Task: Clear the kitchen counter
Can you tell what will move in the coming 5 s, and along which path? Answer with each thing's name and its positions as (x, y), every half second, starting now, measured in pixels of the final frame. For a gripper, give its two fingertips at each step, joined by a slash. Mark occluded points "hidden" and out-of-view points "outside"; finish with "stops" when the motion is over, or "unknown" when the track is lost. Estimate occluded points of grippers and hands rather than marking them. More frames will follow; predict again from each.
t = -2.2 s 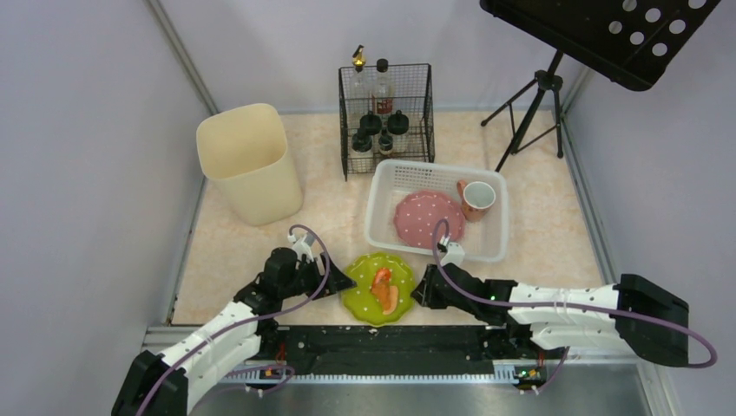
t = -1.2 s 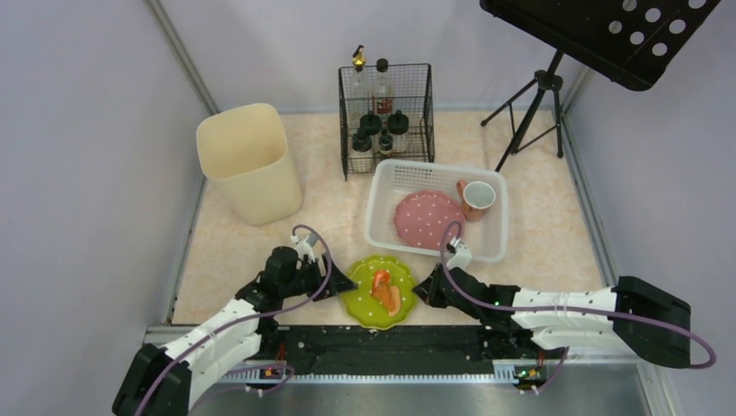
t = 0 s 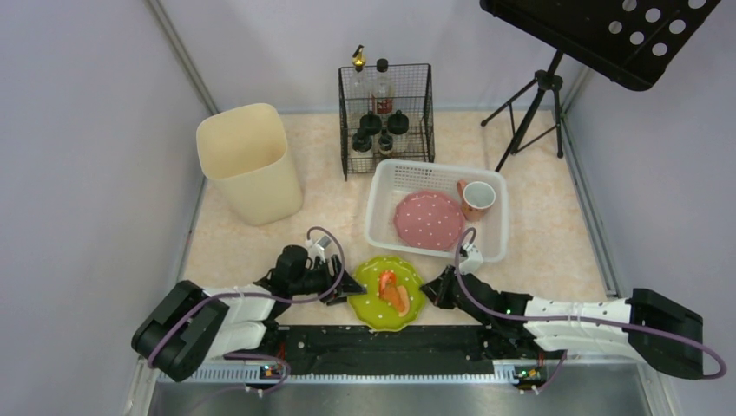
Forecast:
green dotted plate: (388, 294) (388, 296) (389, 296) (383, 296) (377, 296) (376, 296) (372, 290) (360, 235) (346, 166) (304, 131) (253, 109)
red toy shrimp: (386, 280) (387, 282) (388, 283) (382, 283) (375, 284) (373, 283) (368, 277) (356, 225) (341, 158) (298, 123) (248, 102)
brown fried food piece: (392, 296) (393, 298) (393, 299) (390, 298) (384, 298) (382, 299) (378, 292) (369, 238) (357, 169) (316, 131) (266, 107)
orange salmon slice: (403, 299) (404, 301) (405, 301) (400, 301) (395, 300) (394, 300) (392, 292) (383, 235) (372, 164) (330, 125) (278, 100)
robot's left gripper: (358, 298)/(366, 292) (367, 301)/(373, 295) (370, 302)/(373, 300) (365, 302)/(369, 300) (357, 303)/(361, 300) (355, 301)/(358, 299) (350, 304)/(353, 302) (353, 263)/(357, 260) (336, 189)/(338, 184) (283, 132)/(282, 126) (245, 129)/(244, 122)
robot's right gripper: (422, 288)/(423, 288) (423, 288)/(424, 288) (423, 288)/(424, 288) (422, 290)/(427, 291) (427, 296)/(439, 297) stops

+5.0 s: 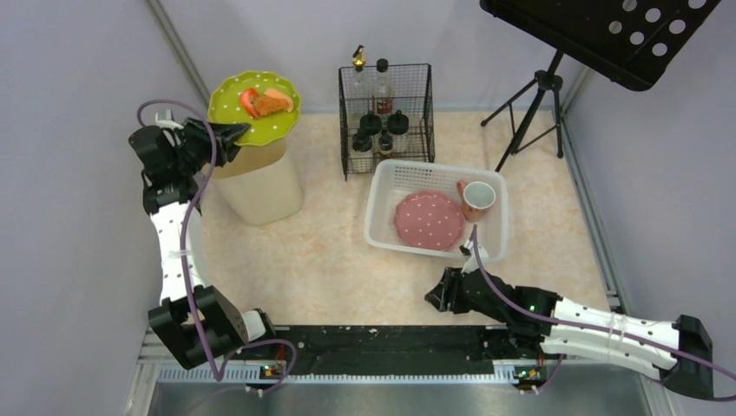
green dotted plate: (254, 108) (234, 124) (214, 138) (214, 138) (237, 123) (261, 108) (290, 116) (351, 153) (390, 183) (412, 194) (416, 207)
red toy shrimp: (248, 101) (235, 118) (219, 134) (209, 141) hidden hidden hidden hidden hidden hidden hidden
brown fried food piece: (267, 106) (253, 123) (236, 138) (225, 145) hidden hidden hidden hidden hidden hidden hidden
orange salmon slice: (279, 99) (262, 119) (244, 136) (232, 144) hidden hidden hidden hidden hidden hidden hidden
robot's left gripper: (248, 130)/(247, 123) (220, 136)/(223, 129) (206, 159)/(209, 152) (202, 159)/(209, 153) (210, 151)/(219, 148) (240, 127)/(250, 126) (260, 120)/(271, 119) (327, 164)/(335, 163) (369, 185)/(376, 184) (390, 196)/(396, 194) (397, 208)/(403, 206)
robot's right gripper: (427, 296)/(440, 295) (424, 298)/(436, 296) (423, 300)/(435, 298) (424, 303)/(437, 300) (425, 304)/(437, 301) (425, 303)/(439, 300) (419, 289)/(435, 286) (433, 259)/(451, 255) (447, 253)/(466, 250) (450, 257)/(469, 254) (454, 262)/(472, 259)

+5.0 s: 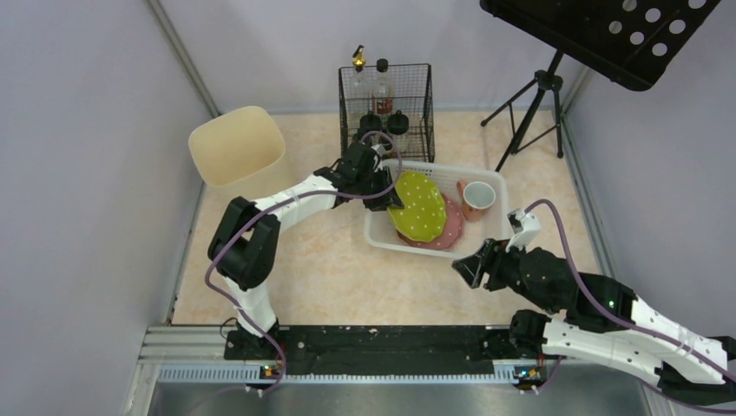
green dotted plate: (416, 207) (431, 208) (433, 210) (432, 212) (428, 214) (424, 216) stops
robot's left gripper: (398, 207)/(404, 206) (412, 209)/(418, 207) (414, 214)/(419, 211) (410, 217)/(420, 214) (403, 225)/(421, 222) (390, 223)/(411, 221) (380, 214)/(403, 214) (379, 203)/(405, 205) (358, 194)/(393, 200) (339, 199)/(372, 210) (317, 196)/(351, 209)
robot's right gripper: (454, 262)/(472, 259) (454, 267)/(472, 264) (453, 269)/(471, 266) (451, 271)/(469, 268) (446, 274)/(464, 271) (444, 274)/(461, 271) (445, 275)/(462, 272) (440, 274)/(460, 270) (425, 247)/(458, 238) (428, 220)/(466, 208) (430, 196)/(472, 186)

